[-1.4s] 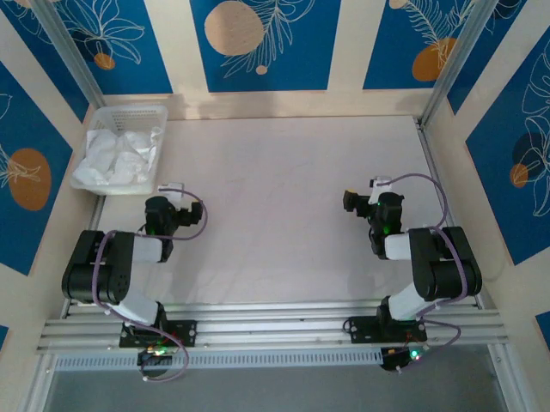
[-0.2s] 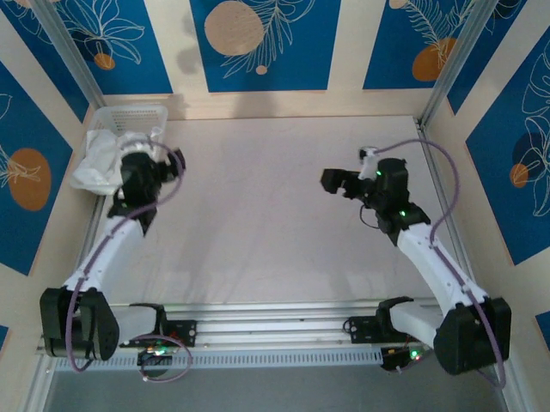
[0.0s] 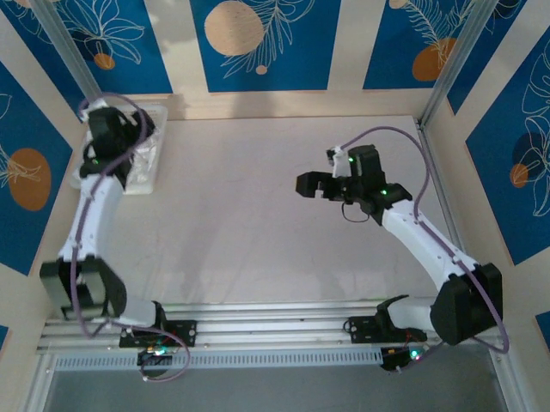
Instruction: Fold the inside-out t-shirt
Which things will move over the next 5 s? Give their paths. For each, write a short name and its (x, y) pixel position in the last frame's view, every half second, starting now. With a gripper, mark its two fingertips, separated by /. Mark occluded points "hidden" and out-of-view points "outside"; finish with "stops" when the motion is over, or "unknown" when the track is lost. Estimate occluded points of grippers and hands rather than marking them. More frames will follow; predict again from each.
white t-shirt: (118, 158) (145, 134) (171, 110) (229, 142) (284, 205) (286, 206) (293, 197) (302, 180) (291, 211) (286, 218) (282, 224)
robot's left gripper: (114, 139)/(141, 120) (130, 159)/(147, 138) (147, 101)/(147, 101) (219, 75)/(219, 75) (210, 189)/(224, 185) (249, 216)/(259, 213) (246, 187)/(246, 187) (195, 124)/(195, 124) (219, 168)/(219, 168) (217, 187)/(217, 187) (207, 190)/(214, 187)
robot's right gripper: (298, 183)/(322, 184) (293, 195)/(317, 198) (304, 191)/(329, 193) (314, 192)/(338, 197) (319, 197)/(347, 205) (329, 207)/(337, 210) (351, 178)/(351, 178) (402, 129)/(402, 129) (334, 170)/(350, 173) (329, 222)/(346, 228) (333, 199)/(333, 199)

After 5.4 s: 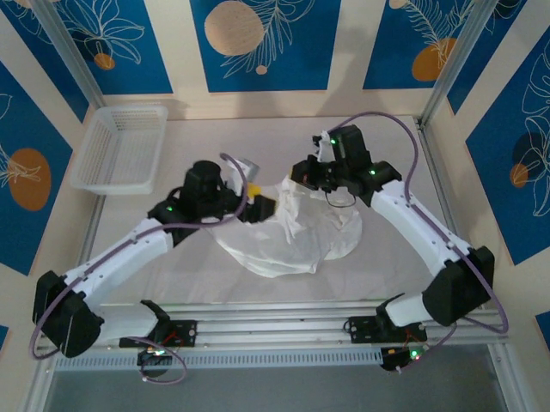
white t-shirt: (285, 226) (285, 226) (282, 225) (278, 213) (273, 156) (280, 162) (276, 191) (271, 195) (271, 192) stops
robot's left gripper: (259, 190)/(276, 201) (276, 201)/(286, 207) (261, 185)/(262, 185) (235, 180)/(235, 180) (165, 97)/(166, 97) (108, 81)/(108, 81) (187, 106)/(193, 105) (206, 103)/(229, 111) (247, 211)/(254, 247) (251, 229)/(255, 262) (258, 227)/(263, 261)
robot's right gripper: (291, 175)/(291, 175) (278, 177)/(279, 177) (345, 209)/(359, 222) (351, 232)/(351, 232) (399, 135)/(399, 135) (463, 66)/(463, 66) (369, 74)/(379, 76) (365, 94)/(382, 99) (330, 232)/(344, 242) (323, 244)/(335, 257) (327, 248)/(327, 248)

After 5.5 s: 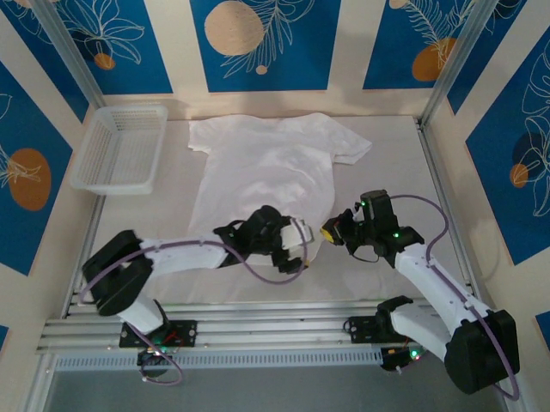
white t-shirt: (268, 187) (268, 187) (270, 187) (277, 190) (282, 188) (284, 187) (283, 182) (281, 177) (279, 173) (275, 150) (269, 150)
robot's left gripper: (299, 232)/(308, 261) (278, 200)/(295, 222) (230, 194)/(248, 207) (254, 201)/(254, 201) (266, 182)/(266, 182) (263, 169)/(263, 169) (261, 174)/(262, 174) (283, 152)/(283, 152) (306, 135)/(306, 135) (323, 141)/(323, 141) (313, 153)/(313, 153)
robot's right gripper: (322, 229)/(322, 229) (324, 226)/(324, 226) (338, 222)/(338, 222) (354, 217)/(357, 225) (284, 224)/(290, 219) (256, 209)/(256, 209) (260, 186)/(260, 186) (271, 197)/(271, 197) (255, 195)/(255, 194) (246, 159)/(246, 159) (244, 168)/(245, 168)

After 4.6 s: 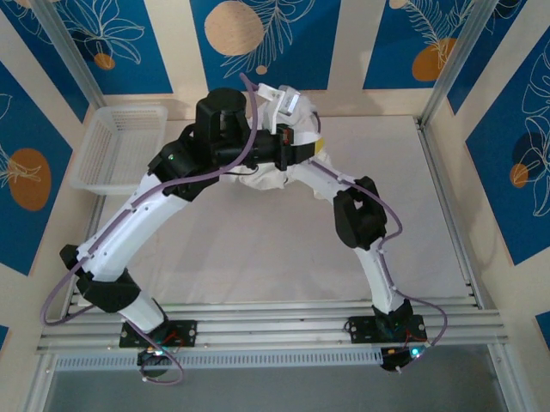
white t-shirt: (274, 145) (268, 151) (267, 173) (267, 189) (267, 199) (269, 207) (273, 212) (288, 203) (292, 203) (322, 210) (373, 223)
robot's left gripper: (324, 143)/(324, 143) (314, 156)/(314, 156) (317, 172)/(317, 172) (313, 171)/(313, 171) (240, 110)/(241, 110) (230, 190)/(235, 190) (238, 179)/(256, 179) (198, 233)/(216, 225) (223, 191)/(236, 188) (222, 209)/(239, 221) (199, 223)/(211, 254)
robot's right gripper: (245, 167)/(245, 167) (244, 173)/(244, 173) (249, 196)/(272, 188) (264, 210)/(270, 208) (267, 233)/(267, 233) (279, 179)/(279, 179) (287, 165)/(287, 165) (331, 137)/(331, 137) (355, 152)/(355, 152) (401, 161)/(401, 161) (447, 164)/(447, 164)

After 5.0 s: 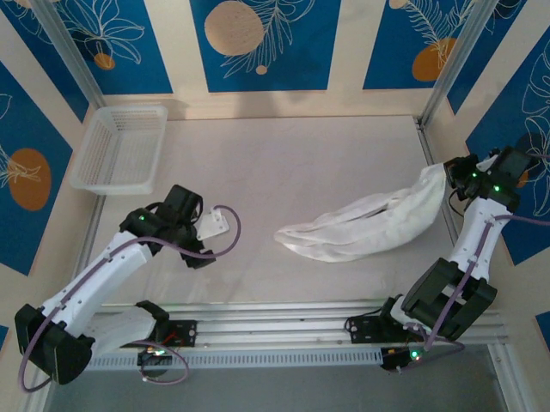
white t-shirt: (373, 223) (339, 225) (304, 227) (310, 235) (306, 230) (283, 212) (256, 209) (253, 210) (239, 216) stops
robot's left gripper: (199, 223)/(210, 254) (244, 178)/(263, 198) (266, 179)/(283, 192) (285, 187)/(287, 189) (296, 212)/(308, 221) (260, 164)/(260, 164) (257, 191)/(257, 191) (250, 176)/(250, 176) (196, 189)/(196, 189) (185, 209)/(203, 206) (194, 206)/(219, 206)
robot's right gripper: (446, 164)/(446, 164) (357, 140)/(357, 140) (333, 140)/(333, 140) (339, 141)/(339, 141) (337, 140)/(337, 140) (358, 184)/(360, 187) (300, 208)/(310, 209) (260, 208)/(281, 194) (283, 188)/(283, 188) (267, 205)/(280, 200) (240, 220)/(253, 225)

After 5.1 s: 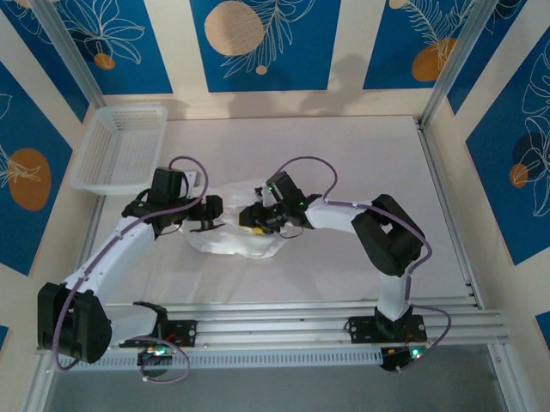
white t-shirt: (237, 220) (249, 219) (254, 227) (258, 236) (261, 241) (263, 239) (267, 235) stops
robot's left gripper: (192, 206)/(218, 205) (191, 214)/(191, 214) (175, 207)/(190, 203) (185, 187)/(202, 186) (230, 207)/(249, 213) (233, 222)/(254, 225) (247, 210)/(247, 210) (251, 184)/(252, 184) (252, 187)/(252, 187) (233, 181)/(233, 181) (214, 190)/(230, 192)
robot's right gripper: (239, 223)/(248, 227) (265, 170)/(265, 170) (284, 158)/(284, 158) (243, 241)/(249, 240) (267, 214)/(285, 214) (267, 212)/(267, 212) (272, 198)/(272, 198) (297, 196)/(305, 197) (259, 205)/(276, 192) (254, 210)/(254, 210) (275, 198)/(275, 198)

